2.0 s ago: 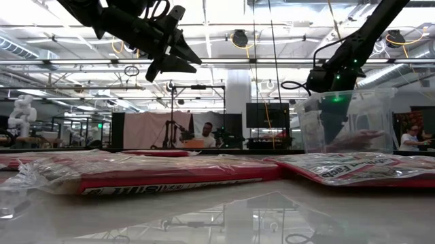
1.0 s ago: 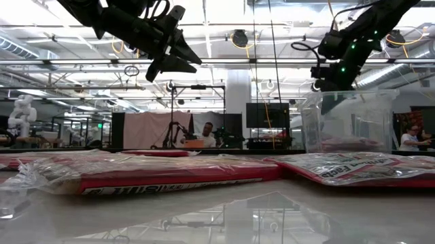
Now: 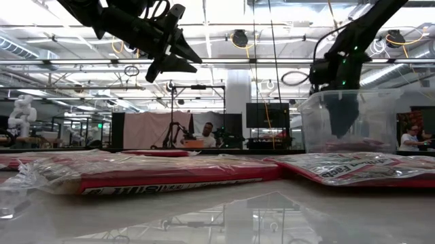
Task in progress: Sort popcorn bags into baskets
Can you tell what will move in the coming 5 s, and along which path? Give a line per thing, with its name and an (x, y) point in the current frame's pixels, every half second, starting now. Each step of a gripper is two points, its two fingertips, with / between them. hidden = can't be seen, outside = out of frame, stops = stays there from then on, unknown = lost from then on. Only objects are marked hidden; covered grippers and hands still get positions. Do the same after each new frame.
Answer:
clear plastic bin: (350, 123) (351, 123) (349, 123) (348, 123) (349, 122) (352, 122) (353, 122) (349, 122) (344, 122) stops
robot's right gripper: (332, 132)/(337, 135) (333, 127)/(341, 130) (331, 146)/(340, 146) (336, 146)/(337, 146) (342, 128)/(342, 128) (347, 128)/(349, 129) (328, 128)/(327, 127) (329, 140)/(330, 139) (330, 147)/(331, 146) (332, 155)/(333, 155) (325, 145)/(325, 145)

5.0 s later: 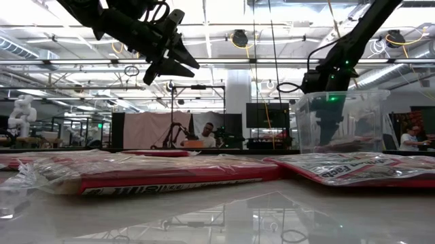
clear plastic bin: (341, 123) (343, 123) (342, 123) (331, 124) stops
red popcorn bag: (345, 144) (345, 138) (330, 110) (300, 56) (285, 7) hidden hidden hidden hidden (247, 0) (253, 10)
robot's left gripper: (195, 75)/(199, 67) (195, 75)/(199, 67) (195, 75)/(199, 67) (197, 70)/(202, 62) (205, 38)/(208, 28) (211, 21)/outside (238, 6)/outside outside outside outside (247, 35)/(247, 33)
robot's right gripper: (325, 145)/(325, 145) (320, 126)/(320, 126) (310, 88)/(310, 88) (303, 33)/(303, 33) outside outside outside outside outside (269, 12)/(267, 23) outside/(267, 10)

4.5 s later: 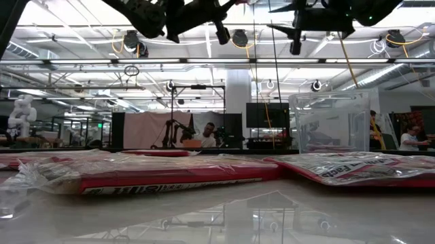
red popcorn bag: (247, 0) (253, 10) (259, 21) (265, 31) (271, 35) (269, 40) (267, 44) (267, 51) (280, 63) (301, 77) (319, 91)
robot's left gripper: outside (247, 35)/(247, 33) (250, 32)/(250, 30) (260, 30)/(260, 28) (265, 34)/(265, 32) (263, 40)/(264, 38) (263, 42)/(263, 40) (260, 49)/(260, 46) (245, 70)/(252, 46) (232, 74)/(239, 56) (228, 74)/(233, 58)
robot's right gripper: (269, 12)/(267, 23) outside/(267, 10) outside/(273, 3) outside/(285, 6) (271, 12)/(274, 24) (274, 15)/(277, 27) (265, 22)/(268, 39) (272, 37)/(272, 38) (295, 54)/(295, 54) (316, 65)/(316, 65) (327, 83)/(327, 83)

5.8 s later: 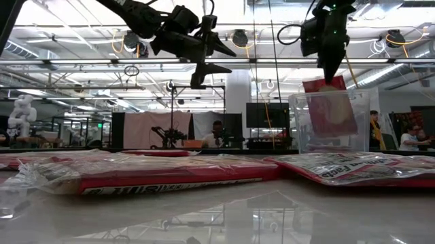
clear plastic bin: (331, 124) (331, 124) (331, 124) (331, 124) (332, 124) (335, 124) (339, 125) (341, 125) (344, 125) stops
red popcorn bag: (330, 107) (329, 128) (329, 145) (329, 145) (330, 145) (332, 145) (334, 146) (336, 146) stops
robot's left gripper: (231, 70)/(235, 55) (233, 69)/(237, 53) (233, 69)/(237, 53) (234, 67)/(238, 51) (242, 59)/(245, 41) (248, 55)/(251, 41) (249, 55)/(251, 41) (247, 57)/(249, 44) (225, 85)/(230, 73) (146, 125)/(159, 120) (135, 137)/(154, 130)
robot's right gripper: (329, 82)/(329, 82) (333, 103)/(333, 103) (323, 103)/(324, 103) (312, 60)/(313, 65) (315, 48)/(315, 49) (322, 95)/(322, 95) (349, 104)/(349, 104) (359, 99)/(359, 99) (339, 73)/(339, 73) (298, 53)/(298, 53) (287, 44)/(287, 44)

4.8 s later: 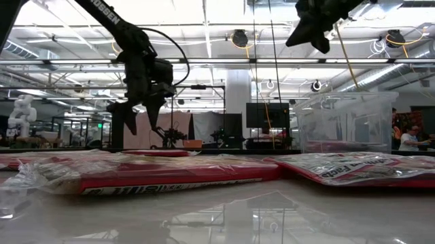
red popcorn bag: (158, 153) (158, 153) (166, 150) (182, 137) (195, 117) (202, 105) (204, 105) (203, 103) (205, 100) (223, 83) (251, 55)
robot's left gripper: (135, 133)/(153, 127) (126, 148)/(144, 143) (143, 156)/(147, 154) (168, 114)/(169, 114) (181, 80)/(181, 80) (188, 70)/(188, 70) (189, 72)/(190, 72) (190, 71)/(190, 71) (192, 70)/(193, 69) (187, 66)/(193, 56) (174, 76)/(182, 66)
robot's right gripper: (287, 44)/(287, 44) (288, 42)/(288, 42) (284, 38)/(284, 38) (263, 19)/(263, 19) (237, 19)/(237, 19) (227, 21)/(228, 26) (214, 52)/(217, 64) (210, 72)/(210, 78) (211, 76)/(211, 77) (223, 64)/(223, 65) (252, 34)/(252, 34)

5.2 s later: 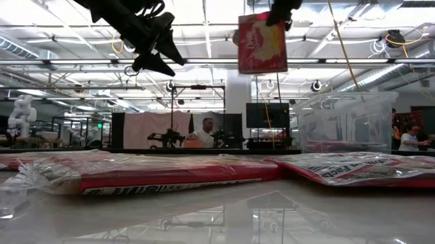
red popcorn bag: (262, 43) (301, 51) (323, 69) (339, 90) (342, 108) (346, 127) (349, 142) stops
red popcorn bag: (69, 156) (69, 156) (69, 156) (69, 156) (69, 156) (69, 156) (69, 156) (71, 156) (78, 157) (92, 156) (103, 156)
robot's left gripper: (175, 75)/(184, 64) (175, 75)/(184, 64) (176, 74)/(185, 62) (176, 74)/(185, 62) (177, 73)/(185, 62) (176, 73)/(185, 62) (131, 108)/(146, 100) (76, 144)/(96, 140) (92, 155)/(109, 151) (106, 128)/(120, 123) (56, 142)/(69, 142)
robot's right gripper: (269, 26)/(269, 26) (304, 32)/(304, 32) (324, 44)/(324, 44) (342, 74)/(342, 75) (341, 94)/(340, 94) (326, 96)/(327, 96) (308, 70)/(313, 73) (283, 40)/(289, 49) (274, 30)/(281, 40) (272, 25)/(279, 37) (271, 24)/(278, 36)

